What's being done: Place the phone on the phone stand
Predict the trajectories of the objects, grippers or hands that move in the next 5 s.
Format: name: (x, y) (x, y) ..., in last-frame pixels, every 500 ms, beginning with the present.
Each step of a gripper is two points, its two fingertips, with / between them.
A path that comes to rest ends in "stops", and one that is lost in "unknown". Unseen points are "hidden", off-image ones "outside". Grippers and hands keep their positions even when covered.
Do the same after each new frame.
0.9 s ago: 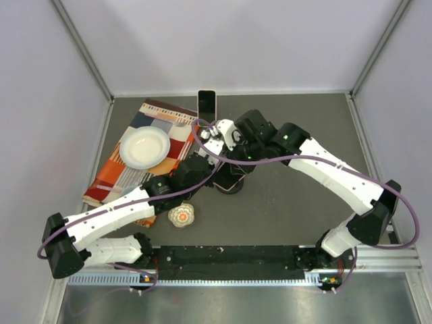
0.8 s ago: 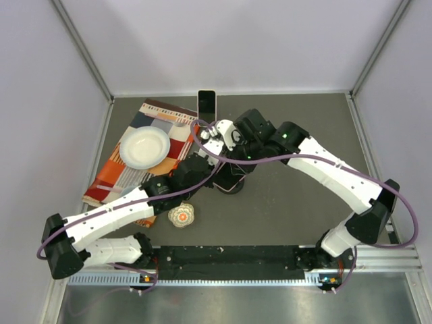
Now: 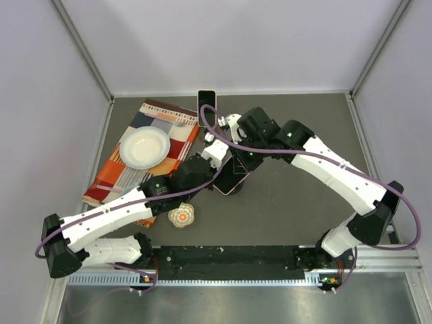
robot's left gripper: (216, 168)/(216, 168) (218, 164)/(218, 164) (216, 171)/(216, 171) (198, 166)/(217, 177) (198, 165)/(217, 176) (189, 159)/(209, 165) (216, 162)/(228, 171) (223, 171)/(229, 178) (225, 172)/(227, 174) (224, 171)/(227, 173) (220, 168)/(227, 173)

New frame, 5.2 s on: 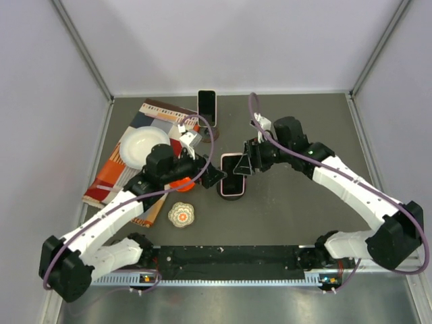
phone in pink case: (232, 174) (232, 175) (232, 175) (231, 175) (233, 171) (247, 150) (248, 128) (241, 115) (240, 111) stops
black phone stand with round base: (231, 184) (231, 184) (231, 184) (230, 184) (234, 181) (248, 160) (249, 140) (241, 128) (240, 124) stops
robot's left gripper: (211, 163)/(226, 174) (182, 158)/(202, 166) (176, 162)/(196, 169) (173, 165)/(193, 172) (174, 165)/(194, 174) (179, 162)/(198, 171) (175, 163)/(195, 171) (175, 163)/(195, 171) (177, 163)/(197, 171) (175, 160)/(195, 168) (173, 157)/(194, 165)
robot's right gripper: (234, 171)/(244, 166) (227, 167)/(249, 162) (216, 162)/(243, 160) (221, 163)/(243, 162) (223, 159)/(244, 158) (237, 137)/(257, 136) (239, 115)/(257, 113) (232, 103)/(250, 100) (232, 100)/(250, 98) (231, 94)/(255, 92) (268, 115)/(297, 113)

